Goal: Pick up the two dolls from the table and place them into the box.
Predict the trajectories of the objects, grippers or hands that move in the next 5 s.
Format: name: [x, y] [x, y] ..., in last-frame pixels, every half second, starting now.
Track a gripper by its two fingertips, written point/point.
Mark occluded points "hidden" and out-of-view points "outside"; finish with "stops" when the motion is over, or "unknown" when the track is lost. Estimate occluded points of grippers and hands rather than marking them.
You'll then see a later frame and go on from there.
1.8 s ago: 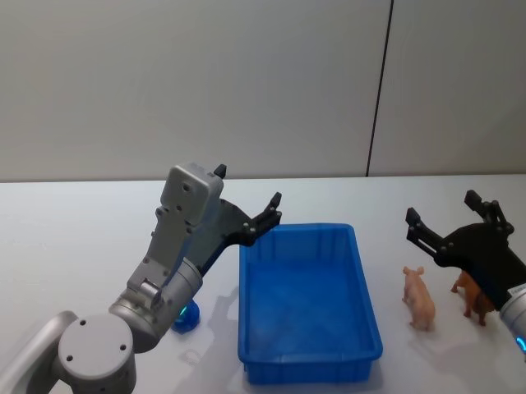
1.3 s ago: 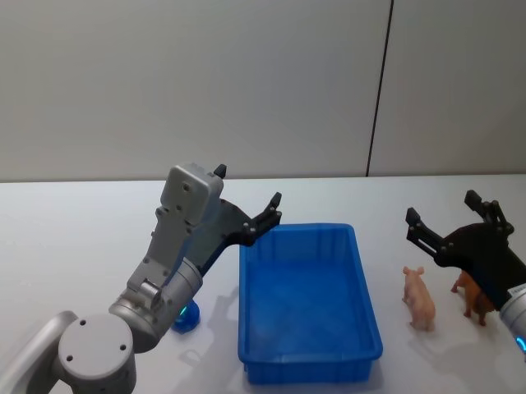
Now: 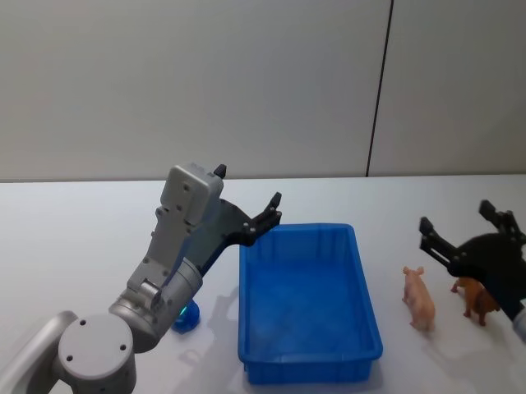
brown toy lion: [477, 295] [477, 295] [477, 295] [477, 295] [477, 295] [477, 295] [475, 294] [469, 290] [467, 284] [467, 269] [435, 246]
robot's right gripper: [425, 226]/[482, 209] [469, 268]/outside [491, 319]/outside [503, 345]/outside [487, 332]/outside [469, 325]/[515, 304] [458, 319]/[503, 298] [447, 302]/[490, 282] [452, 292]/[476, 281] [454, 281]/[475, 271] [437, 239]/[459, 228]

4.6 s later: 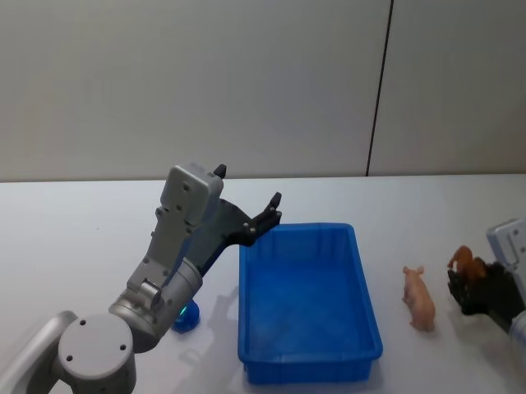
brown toy lion: [467, 266] [427, 241] [387, 217] [342, 229] [299, 324] [292, 335] stops
robot's right gripper: [453, 274]/[474, 264] [431, 232]/[452, 220] [382, 207]/[403, 193] [329, 215]/[348, 199] [295, 235]/[327, 203] [311, 223]/[349, 190] [364, 206]/[409, 177] [416, 224]/[466, 202] [430, 251]/[483, 231] [435, 274]/[488, 258] [421, 287]/[470, 274]

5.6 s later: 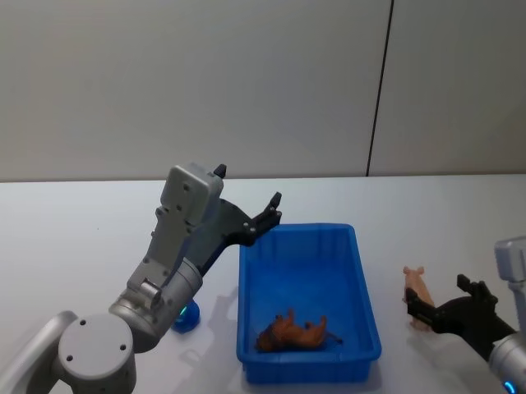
pink toy pig: [419, 300] [419, 300] [419, 300] [414, 294] [409, 288] [410, 253] [393, 218] [354, 224] [298, 273] [266, 280] [265, 281]
robot's right gripper: [409, 296]/[457, 282] [397, 302]/[442, 288] [388, 306]/[432, 291] [390, 303]/[418, 294] [398, 296]/[415, 291] [404, 260]/[421, 254] [379, 225]/[396, 217] [348, 228]/[363, 219] [326, 241]/[354, 223] [322, 243]/[360, 219] [366, 224]/[408, 202]

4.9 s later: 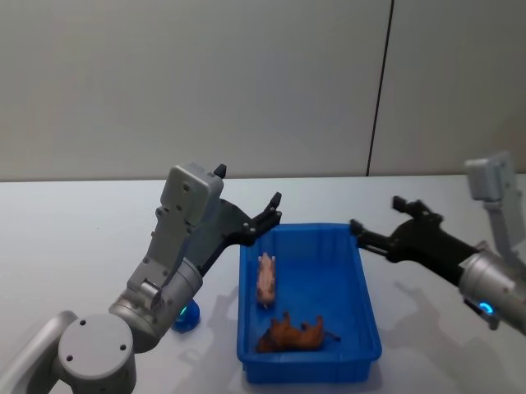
robot's left gripper: [223, 166]/[275, 194] [223, 166]/[275, 194] [220, 165]/[272, 193] [197, 183]/[250, 210] [170, 229]/[221, 256] [153, 262]/[201, 288] [153, 283]/[199, 308] [153, 294]/[198, 317] [158, 291]/[202, 313] [167, 292]/[209, 314] [170, 289]/[212, 312]
robot's right gripper: [354, 227]/[395, 204] [410, 217]/[458, 198] [454, 217]/[507, 204] [469, 218]/[523, 207] [473, 219]/outside stops

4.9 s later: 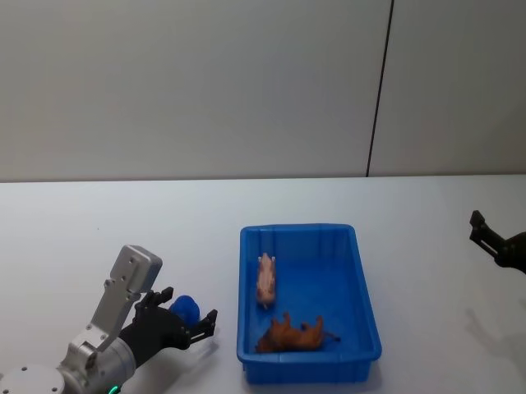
round blue toy: [183, 314] [183, 314] [183, 314] [183, 314] [183, 314] [185, 314] [189, 314] [191, 314] [191, 281] [212, 237] [245, 221]
robot's left gripper: [171, 289]/[212, 312] [171, 289]/[212, 311] [176, 287]/[218, 307] [175, 291]/[217, 312] [172, 290]/[214, 310] [178, 290]/[212, 306] [188, 294]/[202, 301] [190, 294]/[199, 298] [190, 263]/[196, 266] [209, 212]/[214, 215] [247, 197]/[252, 200]

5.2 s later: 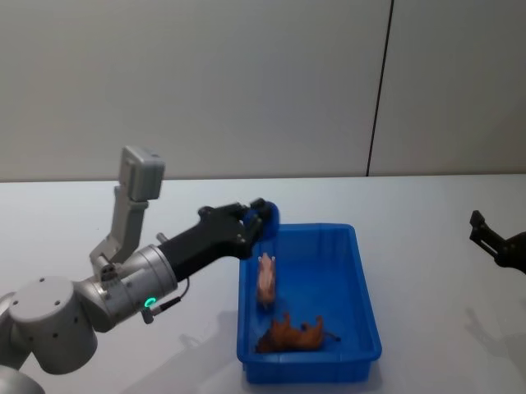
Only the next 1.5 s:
round blue toy: [261, 222] [289, 251] [305, 259] [321, 267]
robot's left gripper: [264, 204]/[269, 207] [297, 234]/[303, 239] [301, 237]/[321, 256] [272, 213]/[307, 242]

